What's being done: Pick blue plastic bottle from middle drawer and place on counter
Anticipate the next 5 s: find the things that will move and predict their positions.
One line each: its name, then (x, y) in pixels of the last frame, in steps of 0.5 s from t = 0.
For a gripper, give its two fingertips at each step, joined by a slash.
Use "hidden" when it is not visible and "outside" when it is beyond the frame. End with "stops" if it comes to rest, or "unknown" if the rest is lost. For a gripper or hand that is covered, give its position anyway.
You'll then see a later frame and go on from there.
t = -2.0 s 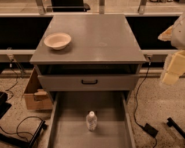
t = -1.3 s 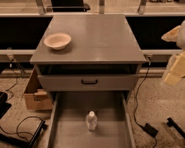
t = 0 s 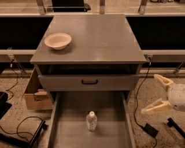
robot gripper: (142, 112)/(154, 75) (141, 112)/(153, 75) (133, 117)/(145, 82) (118, 125)/(129, 94) (107, 129)/(116, 101) (101, 129)/(110, 102) (95, 132)/(103, 104) (87, 133)/(94, 111) (83, 129)/(87, 115) (82, 126)/(85, 114) (84, 125)/(88, 113)

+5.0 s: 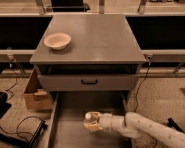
clear plastic water bottle: (91, 122) (101, 113) (113, 88) (120, 53) (125, 21) (121, 17) (118, 23) (118, 31) (118, 32) stops
robot gripper: (84, 125)/(88, 113) (94, 113)/(97, 102) (105, 86)/(109, 76) (111, 50)/(115, 41) (116, 16)/(119, 10) (113, 10)/(117, 6) (110, 15)/(115, 11) (111, 23)/(116, 18) (111, 25)/(116, 20) (110, 25)/(116, 19) (110, 24)/(118, 18)

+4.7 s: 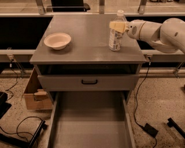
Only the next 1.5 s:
robot gripper: (110, 25)/(116, 19) (110, 24)/(119, 18) (110, 24)/(122, 16) (110, 24)/(123, 16)

